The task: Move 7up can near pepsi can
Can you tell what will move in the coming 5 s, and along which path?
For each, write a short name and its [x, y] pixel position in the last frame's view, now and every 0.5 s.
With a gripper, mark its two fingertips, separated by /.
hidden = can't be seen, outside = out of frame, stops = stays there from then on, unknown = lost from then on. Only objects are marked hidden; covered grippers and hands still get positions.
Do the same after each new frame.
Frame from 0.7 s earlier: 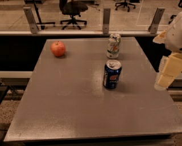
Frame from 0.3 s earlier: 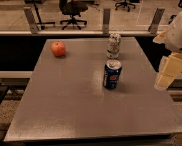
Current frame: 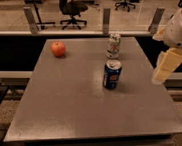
white and green 7up can: [114, 46] [114, 46] [114, 46] [114, 46] [114, 46] [114, 46] [114, 46] [113, 46] [114, 47] [115, 48] [117, 53]
robot gripper: [156, 82]/[158, 65] [145, 66]/[149, 53] [134, 56]/[139, 46] [124, 51]/[129, 43] [115, 51]/[121, 43] [111, 51]/[117, 42] [110, 51]/[114, 43] [109, 50]/[113, 44] [110, 50]/[113, 44] [112, 52]/[115, 46] [115, 57]/[117, 51]

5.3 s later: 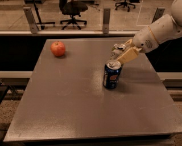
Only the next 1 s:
white and green 7up can: [117, 57] [118, 61] [118, 65]
blue pepsi can: [112, 74] [112, 76] [113, 79]
robot gripper: [117, 62]/[117, 55] [119, 66]/[118, 59] [120, 70]/[119, 62]

